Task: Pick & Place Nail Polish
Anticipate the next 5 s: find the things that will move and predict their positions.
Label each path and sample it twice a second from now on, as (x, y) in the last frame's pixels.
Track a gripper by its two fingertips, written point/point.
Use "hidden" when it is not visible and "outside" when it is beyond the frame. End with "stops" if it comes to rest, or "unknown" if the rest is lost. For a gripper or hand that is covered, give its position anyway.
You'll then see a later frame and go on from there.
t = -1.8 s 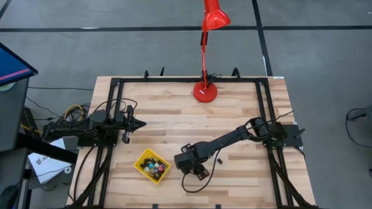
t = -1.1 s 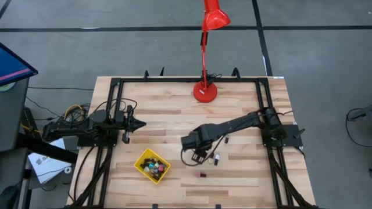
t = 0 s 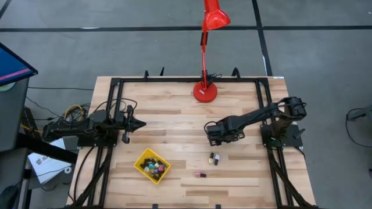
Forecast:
robot's right gripper: (219, 142)/(228, 140) (219, 144)/(227, 142) (224, 142)/(227, 135) (225, 142)/(227, 137) (219, 138)/(220, 135) (184, 133)/(185, 132) (163, 141)/(163, 140) (176, 131)/(177, 130) (200, 140)/(206, 130) (211, 153)/(220, 147) (213, 157)/(223, 154)

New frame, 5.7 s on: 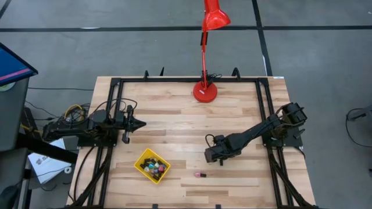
white nail polish bottle: hidden hidden hidden hidden hidden hidden hidden (168, 130) (153, 138) (145, 149) (146, 154)
robot's right gripper: (213, 159)/(223, 157) (217, 161)/(224, 159) (220, 160)/(223, 159) (220, 159)/(223, 158) (214, 155)/(217, 154) (196, 146)/(198, 144) (177, 132)/(179, 130) (166, 130)/(167, 127) (150, 142)/(151, 139) (142, 151)/(143, 148) (145, 155)/(146, 151)

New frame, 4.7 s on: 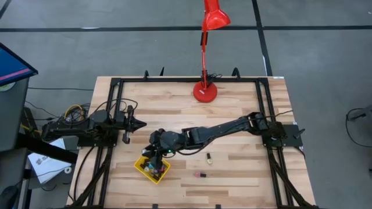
white nail polish bottle: (145, 152) (147, 156) (150, 159) (149, 157) (151, 157) (149, 160) (148, 163) (146, 165) stops
robot's right gripper: (143, 153)/(144, 150) (147, 156)/(148, 152) (149, 161)/(150, 157) (149, 159)/(150, 156) (150, 160)/(150, 156) (150, 159)/(150, 156) (149, 163)/(150, 159) (151, 164)/(152, 160) (149, 164)/(151, 155) (189, 159)/(194, 150) (204, 163)/(212, 156)

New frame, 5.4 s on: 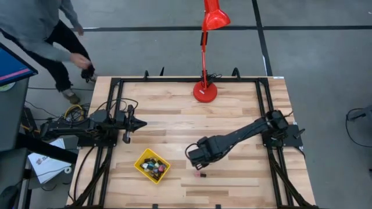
cream nail polish bottle: hidden hidden hidden hidden (165, 140) (148, 157) (151, 165) (154, 172) stops
robot's left gripper: (147, 124)/(147, 124) (147, 123)/(147, 124) (147, 123)/(147, 124) (147, 123)/(147, 124) (147, 123)/(147, 124) (148, 124)/(148, 124) (148, 123)/(148, 123) (144, 119)/(144, 120) (139, 110)/(139, 110) (153, 103)/(154, 108) (131, 102)/(139, 109)
robot's right gripper: (205, 161)/(214, 156) (204, 162)/(212, 158) (210, 162)/(213, 160) (196, 150)/(199, 149) (165, 145)/(167, 142) (150, 160)/(150, 156) (152, 163)/(152, 158) (152, 163)/(153, 156) (165, 143)/(166, 135) (193, 147)/(196, 137) (233, 134)/(238, 125)

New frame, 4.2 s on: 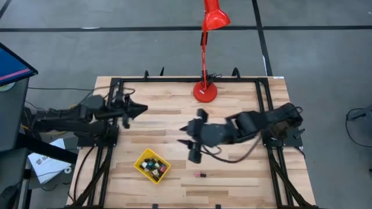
pale lavender nail polish bottle: hidden (126, 121) (126, 121) (126, 121) hidden hidden hidden (146, 127) (144, 156) (149, 161) (150, 163)
robot's left gripper: (148, 107)/(148, 108) (141, 101)/(146, 108) (127, 108)/(136, 114) (126, 116)/(134, 120) (125, 121)/(133, 125) (129, 122)/(132, 123) (133, 117)/(136, 118) (147, 126)/(148, 127) (145, 158)/(143, 162) (148, 161)/(148, 165) (150, 161)/(147, 172)
robot's right gripper: (178, 139)/(180, 130) (207, 148)/(211, 137) (235, 134)/(239, 124) (234, 138)/(238, 129) (235, 143)/(238, 134) (235, 143)/(238, 135) (235, 140)/(238, 134) (233, 137)/(236, 131) (229, 130)/(233, 124) (227, 128)/(231, 122) (213, 143)/(218, 133)

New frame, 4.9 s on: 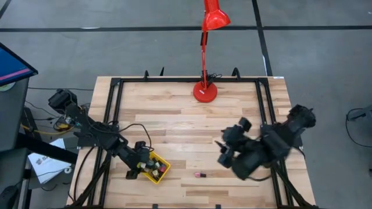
pink nail polish bottle: (201, 175) hidden hidden hidden hidden hidden hidden hidden (154, 165) stops
robot's left gripper: (148, 161)/(146, 172) (143, 140)/(141, 148) (121, 122)/(120, 124) (127, 135)/(127, 135) (136, 145)/(136, 145) (138, 147)/(138, 147) (140, 145)/(140, 145) (140, 143)/(140, 143) stops
robot's right gripper: (216, 140)/(222, 131) (199, 166)/(200, 156) (190, 183)/(191, 173) (197, 181)/(198, 172) (199, 179)/(199, 174) (194, 175)/(195, 171) (167, 164)/(167, 160) (154, 161)/(155, 157) (152, 165)/(152, 158) (154, 144)/(153, 135) (232, 110)/(229, 99)

